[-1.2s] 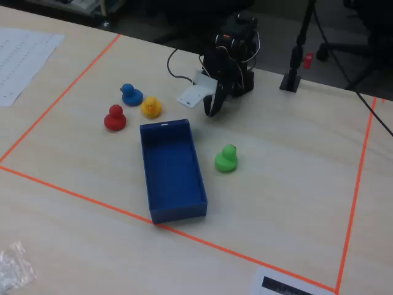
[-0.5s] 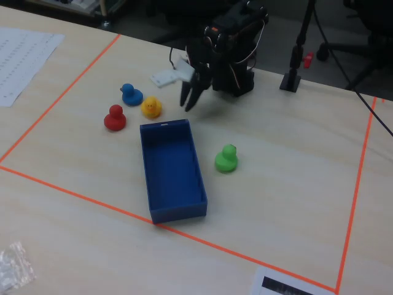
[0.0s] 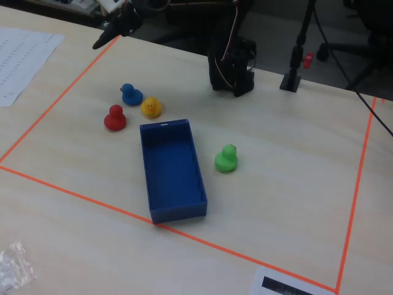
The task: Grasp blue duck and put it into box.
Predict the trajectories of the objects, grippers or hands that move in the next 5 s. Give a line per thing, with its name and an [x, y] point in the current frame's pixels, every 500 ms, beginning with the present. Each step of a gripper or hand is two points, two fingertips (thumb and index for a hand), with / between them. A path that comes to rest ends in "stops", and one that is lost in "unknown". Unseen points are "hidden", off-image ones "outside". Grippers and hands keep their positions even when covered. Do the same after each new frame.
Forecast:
blue rubber duck: [131, 95] [131, 95] [131, 95] [131, 95] [131, 95] [130, 91] [136, 96] [154, 129] [172, 161] [179, 174] [179, 174]
human hand on the left: outside outside outside outside outside outside outside outside [80, 8]/[76, 14] [87, 12]/[83, 17] [98, 18]/[93, 23]
human hand on the right: outside outside outside outside outside outside outside outside [168, 3]/[173, 7] [180, 6]/[185, 10] [199, 10]/[204, 16]
gripper: [99, 41]/[90, 49] [114, 58]/[103, 73] [129, 74]/[121, 91] [130, 79]/[123, 96] [132, 88]/[126, 105] [124, 89]/[122, 94] [128, 81]/[127, 83] [203, 113]/[205, 114] [168, 155]/[169, 158] [161, 107]/[164, 115] [193, 111]/[193, 111]

